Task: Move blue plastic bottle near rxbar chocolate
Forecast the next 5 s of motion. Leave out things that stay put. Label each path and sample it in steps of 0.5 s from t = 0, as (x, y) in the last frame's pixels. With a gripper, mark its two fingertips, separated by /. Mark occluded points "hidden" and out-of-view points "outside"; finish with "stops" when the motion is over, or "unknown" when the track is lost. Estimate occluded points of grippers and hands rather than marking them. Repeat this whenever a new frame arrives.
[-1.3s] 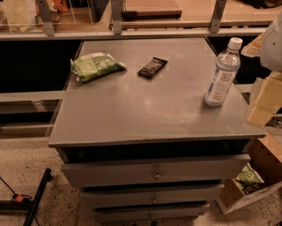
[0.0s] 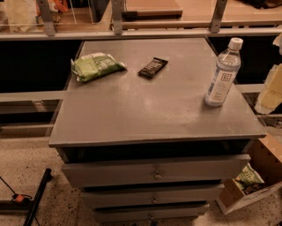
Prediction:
clear plastic bottle with blue label: (223, 74) (223, 74) (223, 74) (223, 74) (223, 74) (222, 72) (221, 70) (221, 56) (216, 48) (208, 44) (198, 43)
robot gripper: (260, 110)/(273, 43) (251, 103)/(268, 42) (242, 96)/(262, 41) (229, 89)/(245, 48) (216, 83)/(229, 54) (215, 78)/(226, 54) (214, 73)/(223, 54) (214, 59)/(223, 41) (209, 51)/(218, 34) (202, 47)/(210, 30) (192, 45)/(200, 29)

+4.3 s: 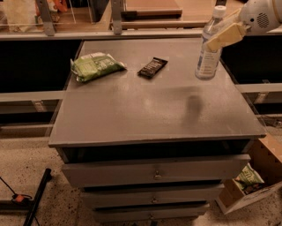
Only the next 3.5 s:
clear plastic bottle with blue label: (211, 45) (201, 43) (189, 42) (180, 43) (176, 44) (173, 45) stops
robot gripper: (205, 47)/(213, 30) (195, 46)/(203, 29) (183, 45)/(191, 29) (174, 45)/(182, 29) (168, 48)/(178, 29) (164, 52)/(176, 28) (168, 57)/(181, 28) (176, 61)/(190, 30)

